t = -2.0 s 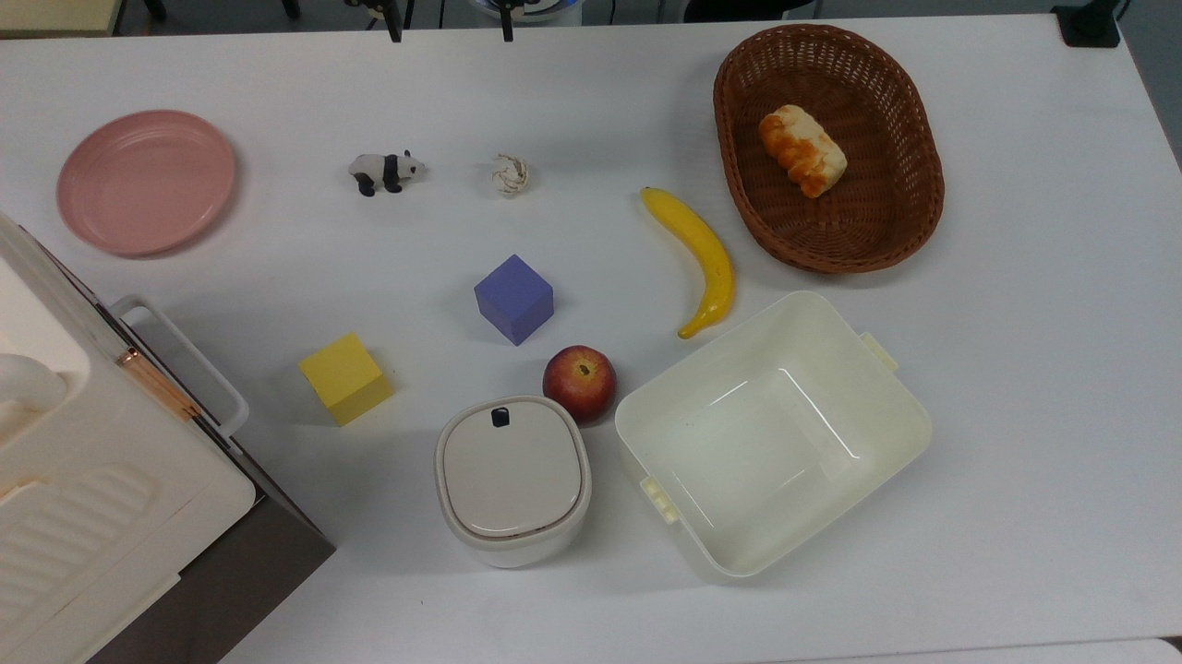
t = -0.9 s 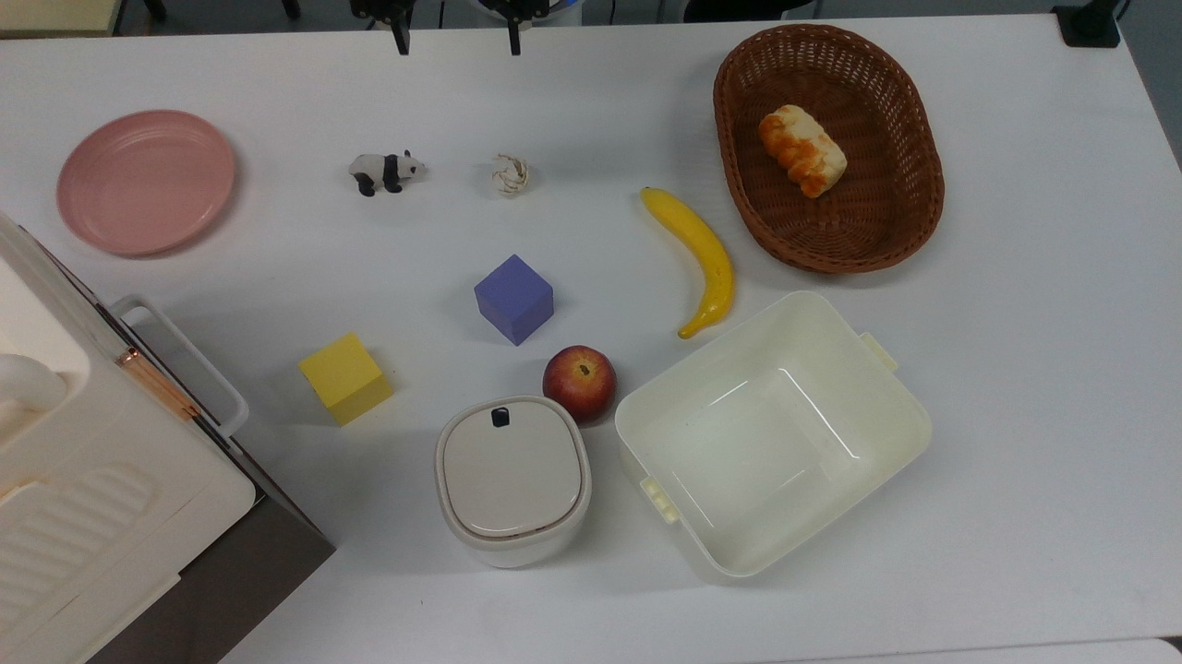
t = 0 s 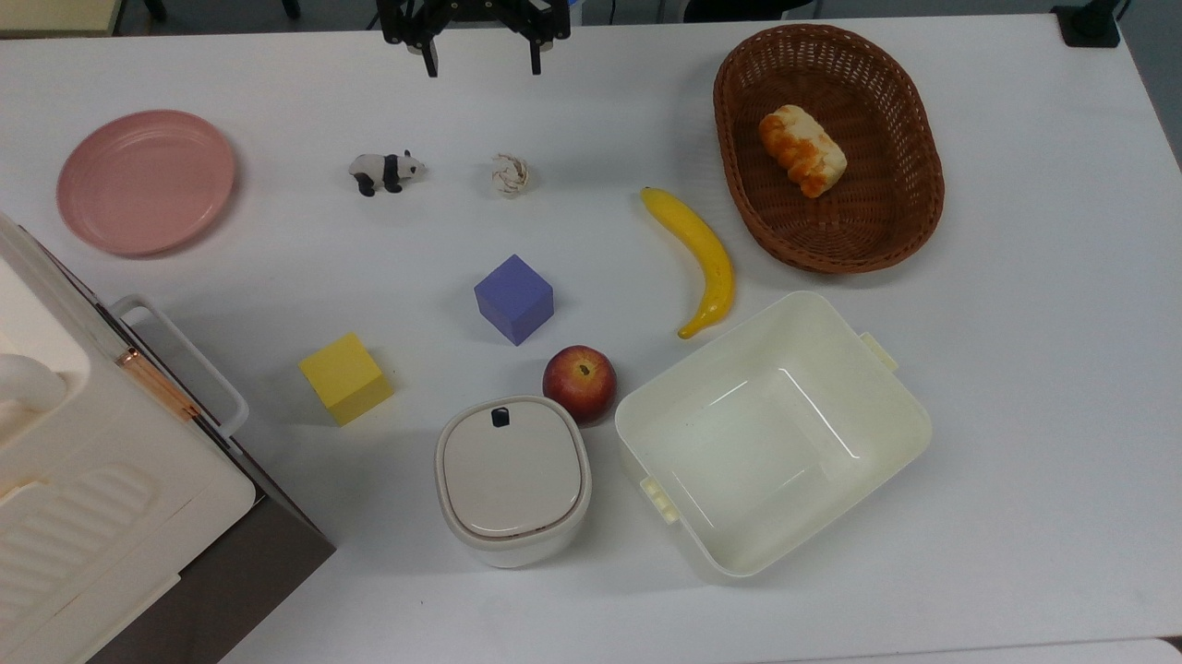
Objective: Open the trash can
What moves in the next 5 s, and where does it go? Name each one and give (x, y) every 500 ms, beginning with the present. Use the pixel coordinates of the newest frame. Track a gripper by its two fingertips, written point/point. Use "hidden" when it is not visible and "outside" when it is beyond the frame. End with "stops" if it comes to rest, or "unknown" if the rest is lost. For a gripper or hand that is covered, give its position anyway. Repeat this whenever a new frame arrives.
gripper: (439, 74)/(534, 72) (480, 83)/(496, 82) (482, 139)/(483, 139) (475, 257)/(476, 257) (449, 348)/(450, 348) (452, 383)/(453, 383) (468, 397)/(469, 397) (497, 410)/(498, 410) (495, 415)/(496, 415) (496, 436)/(497, 436) (496, 436)/(497, 436)

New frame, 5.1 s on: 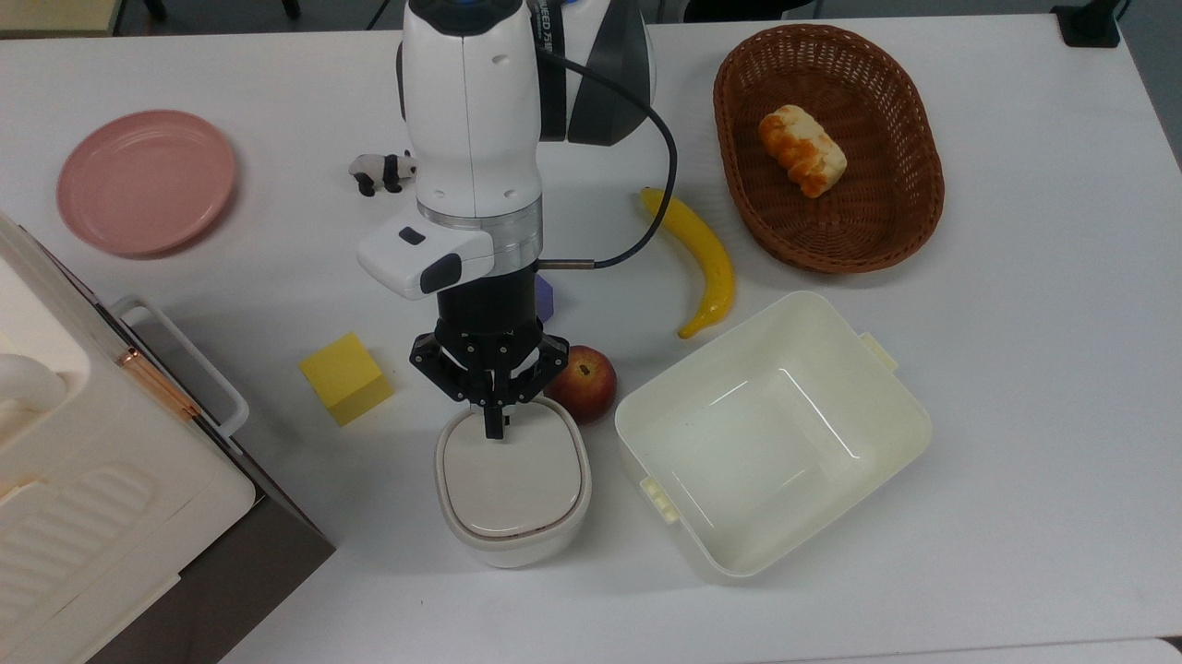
gripper: (496, 436)/(496, 436) (502, 437)/(503, 437) (504, 439)/(505, 439) (505, 439)/(506, 439) (517, 439)/(518, 439) (517, 439)/(518, 439) (503, 432)/(504, 432) (494, 351)/(495, 351) (492, 174)/(493, 174) (456, 98)/(477, 97) (401, 62)/(501, 60)

